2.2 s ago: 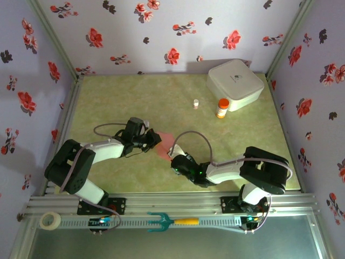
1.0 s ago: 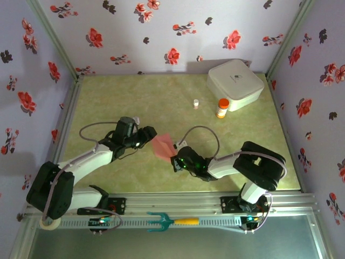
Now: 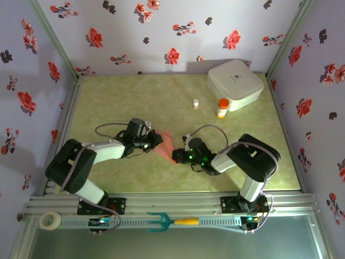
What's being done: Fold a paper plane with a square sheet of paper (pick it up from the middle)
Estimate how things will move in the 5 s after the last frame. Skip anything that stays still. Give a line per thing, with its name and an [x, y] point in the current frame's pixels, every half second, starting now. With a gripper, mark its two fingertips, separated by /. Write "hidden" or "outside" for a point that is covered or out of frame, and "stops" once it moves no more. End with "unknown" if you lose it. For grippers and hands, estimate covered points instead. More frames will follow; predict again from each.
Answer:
robot's right gripper: [172, 154]/[172, 154] [172, 154]/[172, 154] [171, 154]/[172, 154] [171, 154]/[172, 154] [171, 154]/[171, 154] [171, 154]/[171, 154] [171, 154]/[173, 155] [173, 156]/[174, 157] [175, 159]/[177, 159] [176, 159]/[177, 160] [178, 161]/[178, 161]

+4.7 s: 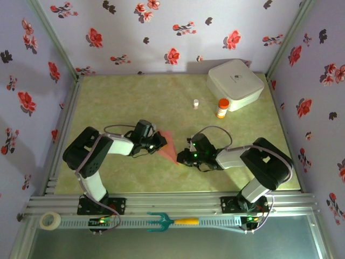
robot's right gripper: [177, 160]/[178, 161] [178, 161]/[178, 161] [179, 163]/[180, 163] [179, 163]/[180, 163] [180, 164]/[181, 165] [182, 166]/[183, 167] [174, 155]/[175, 155] [169, 154]/[169, 154] [171, 157]/[171, 157] [177, 163]/[178, 163] [182, 165]/[183, 165]

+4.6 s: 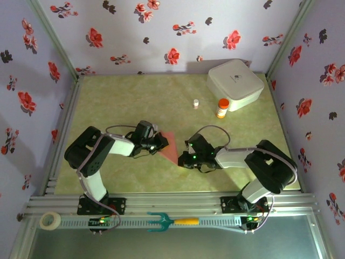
robot's left gripper: [169, 144]/[169, 144] [169, 144]/[169, 144] [169, 144]/[169, 144] [169, 144]/[169, 144] [169, 144]/[169, 144] [169, 144]/[169, 144] [168, 144]/[168, 143] [171, 146]/[171, 146] [166, 142]/[166, 142] [159, 135]/[159, 135] [155, 130]/[156, 130]
robot's right gripper: [178, 164]/[179, 164] [180, 161]/[180, 161] [173, 161]/[174, 161] [180, 167]/[181, 167] [172, 153]/[173, 153] stops

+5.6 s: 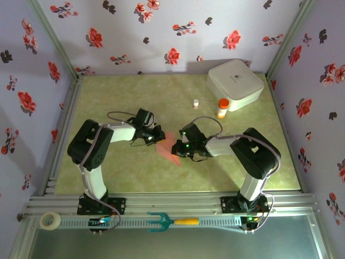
robot's left gripper: [165, 139]/[165, 139] [165, 139]/[165, 139] [165, 139]/[166, 139] [165, 139]/[166, 139] [165, 139]/[166, 139] [165, 139]/[165, 139] [169, 139]/[169, 139] [162, 137]/[162, 137] [154, 132]/[154, 131] [168, 140]/[169, 139] [171, 144]/[171, 144]
robot's right gripper: [172, 153]/[173, 153] [168, 148]/[168, 149] [173, 156]/[173, 156] [181, 167]/[181, 167] [175, 155]/[175, 155] stops

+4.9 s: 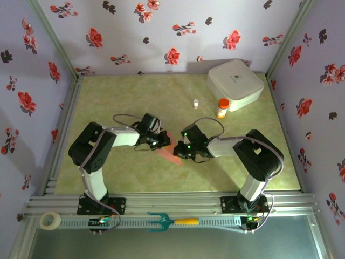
robot's right gripper: [174, 154]/[174, 155] [179, 159]/[179, 159] [177, 160]/[178, 160] [184, 165]/[185, 165] [184, 160]/[188, 163] [182, 162]/[185, 165] [183, 163]/[187, 166] [182, 164]/[186, 167] [179, 159]/[183, 162] [178, 156]/[182, 159] [179, 157]/[180, 157]

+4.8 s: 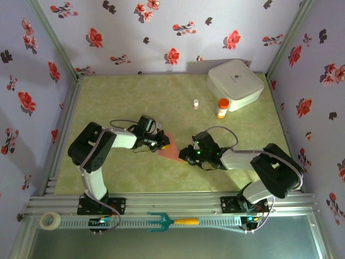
pink folded paper: [169, 147] [171, 146] [184, 134] [187, 129] [182, 142] [179, 152] stops
robot's left gripper: [170, 144]/[171, 144] [168, 139]/[170, 137] [159, 131]/[162, 130] [150, 132]/[153, 131] [133, 134]/[136, 132] [133, 137]/[137, 135] [146, 140]/[148, 139] [152, 140]/[152, 140] [168, 139]/[168, 138] [176, 144]/[176, 144] [173, 148]/[173, 147]
robot's right gripper: [179, 156]/[181, 158] [182, 155]/[183, 155] [192, 146]/[192, 146] [196, 144]/[197, 144] [187, 157]/[187, 156] [172, 164]/[181, 159] [180, 156]/[183, 157] [177, 159]/[178, 160] [177, 153]/[179, 155] [188, 154]/[191, 157] [187, 155]/[192, 159]

